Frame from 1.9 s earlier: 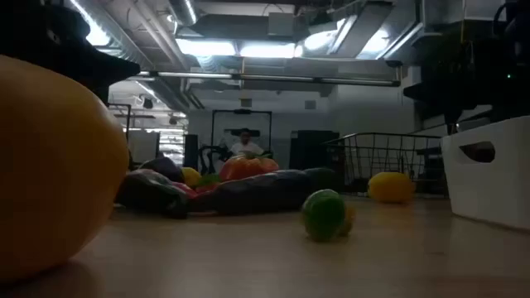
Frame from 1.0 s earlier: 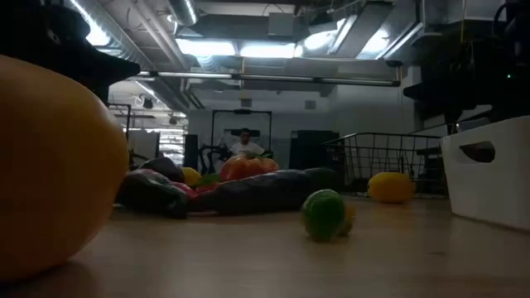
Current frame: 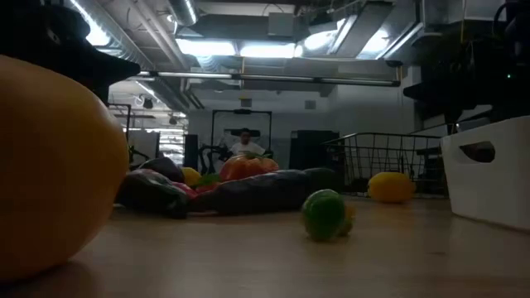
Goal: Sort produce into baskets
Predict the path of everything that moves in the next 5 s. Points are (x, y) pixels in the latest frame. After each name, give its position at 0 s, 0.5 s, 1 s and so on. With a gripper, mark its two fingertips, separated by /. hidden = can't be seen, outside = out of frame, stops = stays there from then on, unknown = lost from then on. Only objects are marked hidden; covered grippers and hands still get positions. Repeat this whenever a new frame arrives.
yellow lemon: (185, 179) (185, 179) (185, 179) (185, 179) (185, 179) (185, 179) (185, 179) (185, 179) (190, 174) (198, 167) (205, 160)
robot's left gripper: (139, 69)/(139, 69) (143, 73)/(143, 72) (146, 72)/(143, 54) (163, 45)/(161, 21) (200, 67)/(208, 57) (194, 116)/(201, 111) (196, 149)/(194, 148) (189, 170)/(187, 171) (180, 180)/(177, 181) (179, 186)/(177, 187) (201, 167)/(201, 168)

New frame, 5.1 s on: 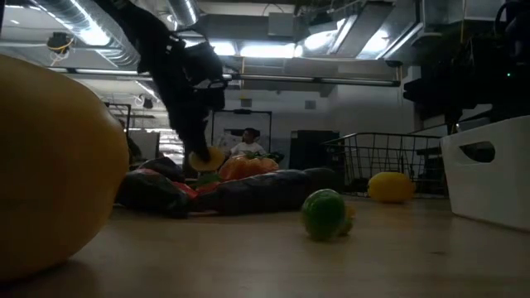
yellow lemon: (206, 159) (262, 103) (318, 46) (378, 64) (437, 82) (497, 99) hidden hidden hidden hidden hidden
robot's left gripper: (207, 162)/(208, 162) (253, 129)/(259, 121) (324, 58)/(331, 34) (425, 27)/outside (494, 89)/outside (490, 112)/(528, 89) (483, 115)/outside (447, 70)/(489, 32) (364, 38)/(379, 17) (327, 77)/(339, 64) (288, 101)/(298, 90)
robot's right gripper: (408, 90)/(407, 98) (408, 90)/(407, 98) (408, 90)/(407, 98) (408, 90)/(407, 98) (408, 90)/(407, 98) (408, 90)/(407, 98) (408, 90)/(407, 98) (414, 65)/(411, 75) (420, 47)/(412, 62) (415, 45)/(404, 67) (407, 72)/(400, 91)

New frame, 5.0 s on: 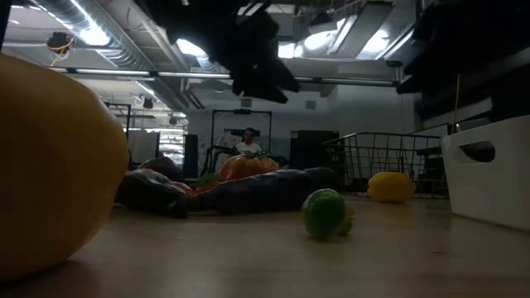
yellow lemon: (391, 187) (391, 187) (391, 187) (390, 187) (387, 187) (384, 187) (380, 147) (462, 92) (525, 78) hidden hidden
robot's right gripper: (407, 72)/(400, 91) (402, 117)/(397, 134) (406, 161)/(402, 164) (399, 184)/(396, 182) (398, 200)/(395, 196) (396, 199)/(394, 196) (397, 153)/(393, 157) (520, 92)/(488, 108) outside outside outside

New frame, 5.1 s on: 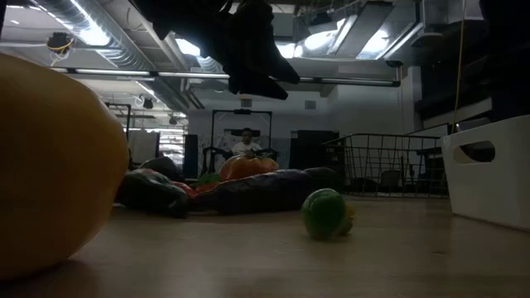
large red-orange tomato: (248, 173) (248, 173) (248, 173) (248, 173) (248, 173) (248, 173) (247, 173) (241, 172) (232, 172) (228, 170) (273, 111)
robot's left gripper: (288, 97)/(298, 82) (287, 99)/(300, 80) (286, 101)/(301, 79) (282, 105)/(288, 87) (267, 118)/(262, 108) (260, 143)/(257, 140) (258, 152)/(255, 150) (258, 163)/(258, 160) (245, 185)/(242, 187) (241, 189)/(238, 193) (270, 149)/(277, 140)

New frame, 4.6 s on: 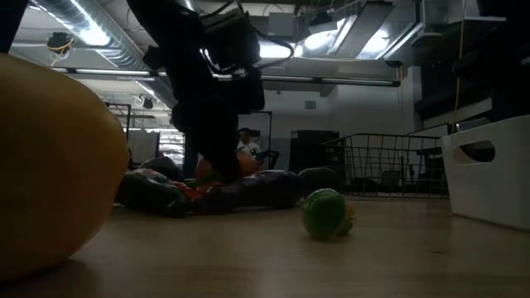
large red-orange tomato: (227, 170) (284, 96) (341, 23) (413, 56) (485, 89) (482, 96) hidden hidden hidden hidden hidden
robot's left gripper: (242, 184)/(240, 186) (284, 135)/(296, 121) (353, 43)/outside (434, 47)/outside (480, 101)/outside (475, 111)/outside (473, 112)/outside (448, 73)/(506, 17) (365, 35)/outside (281, 64)/(294, 35) (239, 71)/(246, 41)
robot's right gripper: outside outside/(526, 99) outside/(452, 38) outside outside outside outside outside/(417, 7) (405, 17)/(392, 38) (359, 80)/(350, 92) (316, 116)/(298, 124)

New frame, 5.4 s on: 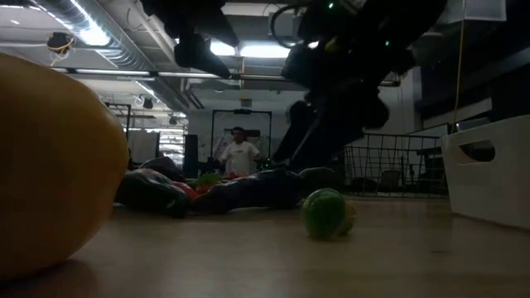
long purple eggplant: (252, 191) (272, 163) (293, 134) (313, 105) (349, 99) (382, 114) (398, 135) (397, 157) (388, 165) (383, 181) (383, 185)
robot's left gripper: (230, 76)/(237, 46) (228, 78)/(237, 47) (227, 75)/(236, 40) (226, 74)/(235, 38) (227, 73)/(235, 37) (227, 73)/(235, 37) (227, 73)/(235, 37) (227, 73)/(235, 37) (227, 74)/(235, 37) (219, 84)/(227, 52) (169, 117)/(180, 103)
robot's right gripper: (291, 161)/(275, 159) (289, 194)/(274, 188) (305, 179)/(293, 177) (344, 110)/(331, 113) (371, 100)/(367, 98) (400, 117)/(402, 114) (412, 136)/(418, 134) (405, 159)/(411, 156) (404, 165)/(410, 161) stops

